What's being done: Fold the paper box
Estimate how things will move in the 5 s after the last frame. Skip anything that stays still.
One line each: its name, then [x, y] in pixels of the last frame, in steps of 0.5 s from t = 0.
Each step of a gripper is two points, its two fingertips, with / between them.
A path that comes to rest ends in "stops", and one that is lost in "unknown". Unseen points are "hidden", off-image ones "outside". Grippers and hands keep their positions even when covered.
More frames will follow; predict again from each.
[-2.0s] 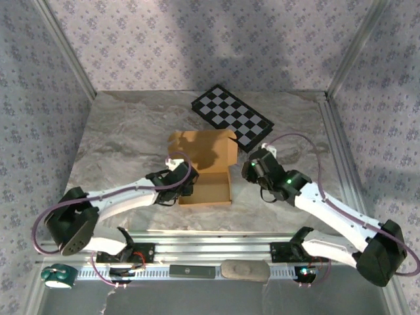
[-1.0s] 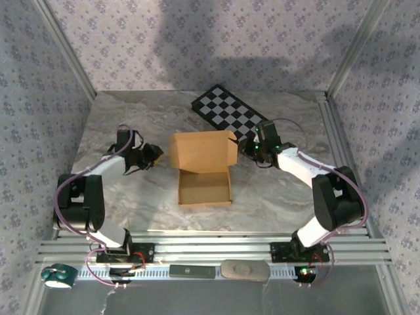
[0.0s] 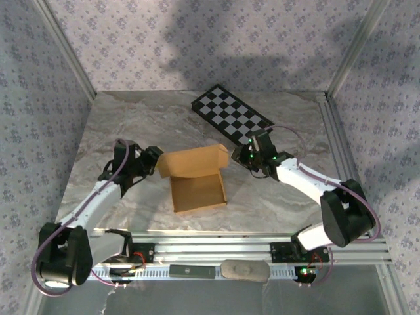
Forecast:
brown cardboard box: [196, 178] [196, 177] [196, 178] [196, 178] [196, 177] [196, 175] [201, 169] [207, 162] [209, 161] [206, 161] [199, 159]
robot's left gripper: [158, 161]/[162, 153] [156, 167]/[158, 158] [157, 168]/[161, 159] [159, 165]/[162, 158] [160, 162]/[163, 155] [161, 157]/[164, 150] [158, 160]/[167, 156] [167, 154]/[181, 157] [177, 140]/[188, 143] [179, 147]/[182, 148] [178, 149]/[178, 149]
robot's right gripper: [234, 156]/[239, 159] [234, 154]/[244, 159] [232, 159]/[245, 145] [220, 168]/[229, 155] [216, 158]/[219, 154] [219, 160]/[220, 160] [234, 155]/[234, 155] [236, 150]/[236, 150] [235, 150]/[235, 150] [231, 149]/[232, 149] [224, 150]/[225, 150]

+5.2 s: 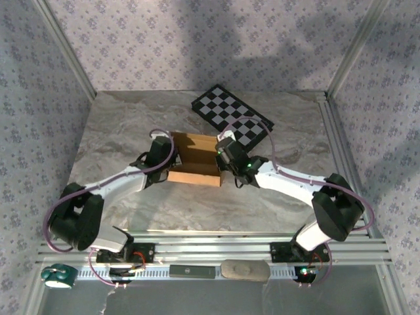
brown cardboard box: [196, 159] [193, 158] [195, 147] [198, 140] [209, 147] [218, 157] [219, 161] [219, 159] [219, 160] [214, 159] [208, 160]
robot's left gripper: [176, 153]/[176, 153] [173, 158]/[173, 158] [171, 154]/[171, 154] [175, 149]/[175, 149] [179, 151]/[179, 151] [188, 160]/[188, 160] [189, 158]/[189, 158] [190, 157]/[190, 157] [190, 156]/[190, 156] [187, 150]/[187, 150] [186, 152]/[186, 152]
robot's right gripper: [223, 154]/[224, 153] [221, 155]/[228, 154] [221, 154]/[230, 152] [231, 138]/[242, 133] [227, 145]/[237, 137] [238, 145]/[247, 138] [244, 143]/[253, 137] [242, 137]/[247, 133] [240, 137]/[242, 135] [238, 143]/[238, 143] [234, 150]/[235, 150]

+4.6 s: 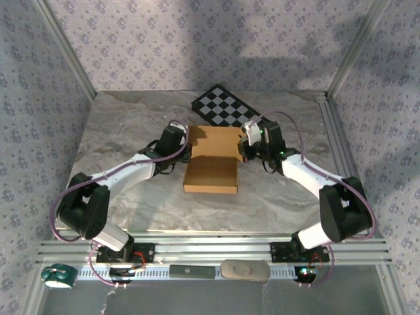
brown cardboard box: [213, 159] [207, 160] [207, 161] [204, 166] [201, 171] [200, 174] [200, 178] [200, 181] [200, 179] [199, 172] [197, 169]
robot's left gripper: [187, 150]/[187, 150] [184, 153]/[184, 153] [182, 150]/[182, 150] [180, 153]/[180, 153] [180, 157]/[180, 157] [178, 160]/[179, 160] [177, 170]/[181, 169] [177, 178]/[181, 177] [162, 184]/[169, 180] [144, 162]/[151, 154] [152, 148]/[159, 135]
robot's right gripper: [238, 146]/[238, 146] [233, 150]/[233, 150] [232, 144]/[233, 144] [228, 152]/[229, 152] [228, 159]/[228, 159] [227, 163]/[228, 163] [228, 168]/[229, 168] [230, 173]/[231, 173] [230, 173]/[231, 173] [229, 172]/[229, 172] [227, 169]/[227, 169]

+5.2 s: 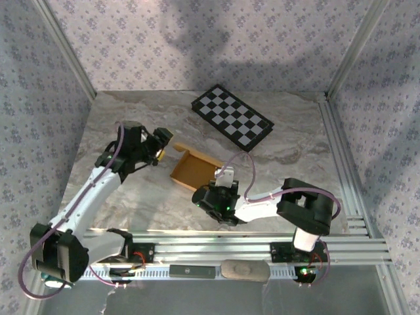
robot's left gripper: [163, 151]/[171, 137] [171, 154]/[177, 141] [176, 148]/[177, 144] [172, 151]/[172, 151] [170, 150]/[170, 150] [171, 151]/[171, 151] [170, 150]/[170, 150] [171, 147]/[171, 147] [171, 147]/[171, 147] [170, 141]/[170, 141] [170, 147]/[173, 139]
robot's right gripper: [226, 169]/[227, 169] [226, 168]/[226, 168] [224, 167]/[225, 167] [210, 171]/[226, 170] [215, 165]/[236, 169] [214, 157]/[230, 169] [235, 143]/[247, 158] [219, 147]/[226, 160] [216, 148]/[221, 159] [214, 152]/[217, 160] [216, 155]/[216, 156]

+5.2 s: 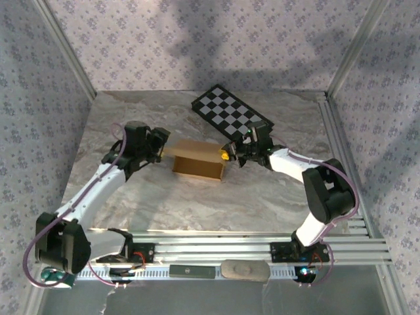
brown cardboard box: [198, 160] [205, 161] [205, 161] [206, 160] [206, 158] [207, 164] [208, 170] [209, 173] [211, 173] [210, 175] [209, 177]
robot's left gripper: [164, 149]/[168, 135] [164, 150]/[170, 138] [174, 154]/[180, 144] [182, 153]/[187, 145] [184, 147]/[186, 144] [184, 155]/[185, 153] [182, 164]/[184, 162] [182, 168]/[185, 166] [181, 169]/[184, 167] [178, 161]/[183, 158] [188, 177]/[192, 176]
robot's right gripper: [219, 152]/[220, 153] [226, 152]/[226, 152] [227, 152]/[227, 152] [229, 151]/[229, 151] [229, 150]/[229, 151] [228, 157]/[228, 157] [228, 164]/[229, 164] [230, 167]/[232, 170] [235, 168]/[240, 173] [233, 168]/[237, 170] [231, 178]/[233, 180]

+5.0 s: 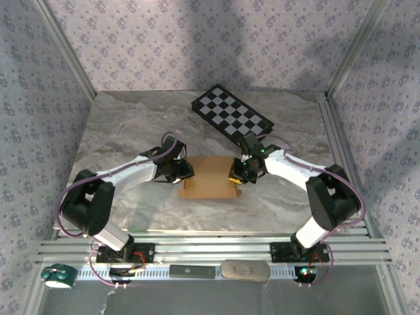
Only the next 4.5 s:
brown cardboard box: [209, 177] [211, 177] [212, 176] [217, 176] [222, 176] stops
robot's left gripper: [188, 177]/[192, 176] [176, 171]/[184, 168] [177, 182]/[186, 178] [189, 184]/[196, 180] [181, 168]/[191, 166] [184, 170]/[195, 169] [190, 181]/[201, 181] [196, 194]/[206, 192] [194, 194]/[205, 193] [198, 198]/[207, 197]
robot's right gripper: [231, 178]/[233, 180] [235, 171]/[243, 174] [231, 181]/[245, 185] [234, 174]/[247, 179] [253, 172]/[264, 179] [247, 177]/[258, 186] [248, 179]/[260, 185] [245, 182]/[256, 186] [243, 183]/[254, 186] [242, 184]/[252, 186]

